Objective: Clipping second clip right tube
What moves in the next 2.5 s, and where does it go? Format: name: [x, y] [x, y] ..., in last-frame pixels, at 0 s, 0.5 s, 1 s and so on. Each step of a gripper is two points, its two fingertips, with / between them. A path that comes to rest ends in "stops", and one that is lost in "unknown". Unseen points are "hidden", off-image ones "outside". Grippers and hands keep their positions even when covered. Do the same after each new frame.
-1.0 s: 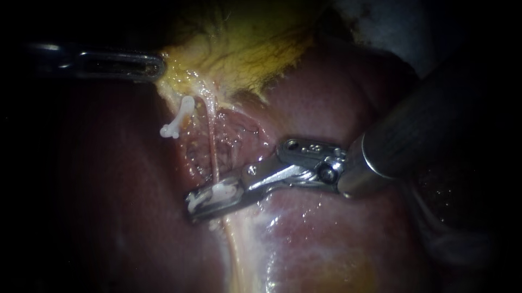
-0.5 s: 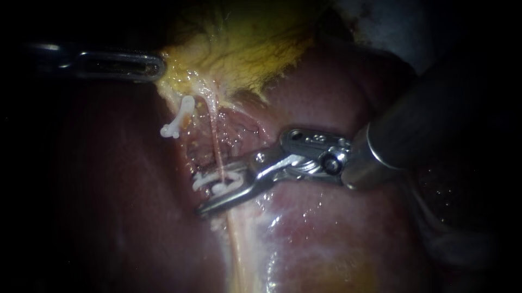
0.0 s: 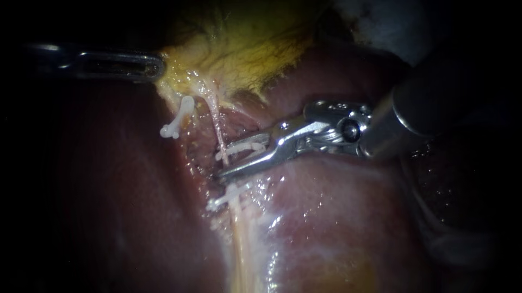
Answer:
white surgical clip: [240, 155] [234, 169] [223, 175] [211, 184] stops
thin pink tube: [228, 169] [225, 171] [219, 171] stops
right gripper: [217, 150]/[213, 177] [211, 166]/[212, 191] [195, 173]/[201, 196] [181, 174]/[194, 214] [182, 178]/[193, 210] [181, 188]/[184, 201]

